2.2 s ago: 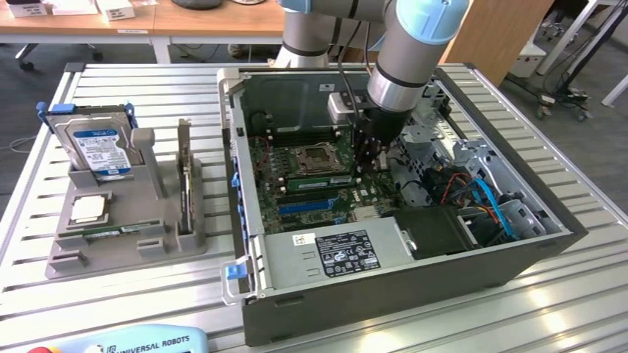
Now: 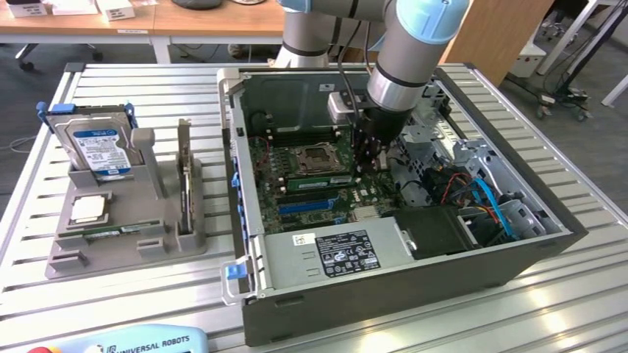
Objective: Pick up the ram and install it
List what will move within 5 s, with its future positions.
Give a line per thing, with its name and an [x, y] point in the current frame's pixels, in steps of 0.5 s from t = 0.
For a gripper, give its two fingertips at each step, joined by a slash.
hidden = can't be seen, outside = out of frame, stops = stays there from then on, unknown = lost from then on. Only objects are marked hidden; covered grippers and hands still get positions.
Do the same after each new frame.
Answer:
gripper: [356, 175]/[356, 175] [357, 171]/[357, 171] [359, 167]/[359, 167] [359, 167]/[359, 167] [352, 167]/[352, 167] [341, 169]/[341, 169] [331, 170]/[331, 170] [321, 171]/[321, 171] [314, 172]/[314, 172] stops

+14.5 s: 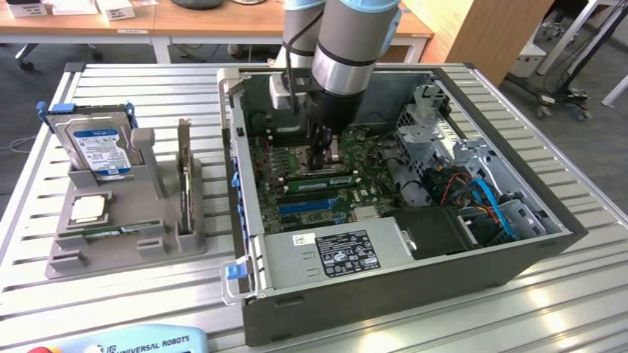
gripper: [313, 169]/[313, 169] [315, 163]/[315, 163] [315, 162]/[315, 162] [317, 162]/[317, 162] [326, 161]/[326, 161] [331, 161]/[331, 161] stops

